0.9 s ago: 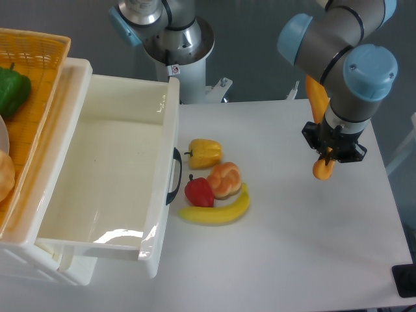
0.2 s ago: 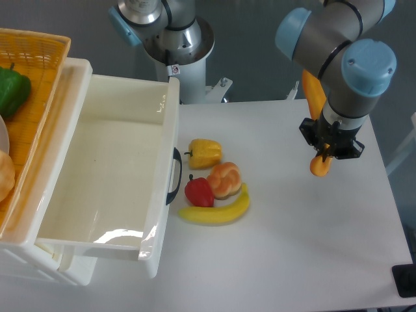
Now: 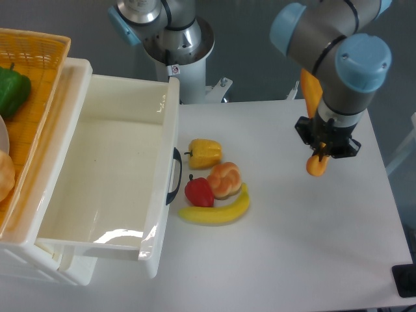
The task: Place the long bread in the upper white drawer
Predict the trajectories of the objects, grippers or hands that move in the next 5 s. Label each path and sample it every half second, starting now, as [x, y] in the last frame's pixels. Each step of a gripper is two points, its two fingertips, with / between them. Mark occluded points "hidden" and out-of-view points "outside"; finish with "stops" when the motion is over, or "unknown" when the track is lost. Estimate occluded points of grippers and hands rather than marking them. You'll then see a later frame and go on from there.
long orange bread: [314, 120] [276, 125] [227, 120] [177, 126] [147, 143] [136, 153] [141, 184] [142, 192] stops
gripper: [322, 153]/[321, 153] [282, 160]/[281, 159] [236, 153]/[234, 153] [187, 159]/[186, 159] [153, 176]/[150, 175] [159, 190]/[119, 175] [153, 186]/[110, 169] [220, 173]/[173, 163] [301, 168]/[256, 165] [332, 182]/[290, 175] [329, 198]/[295, 180]

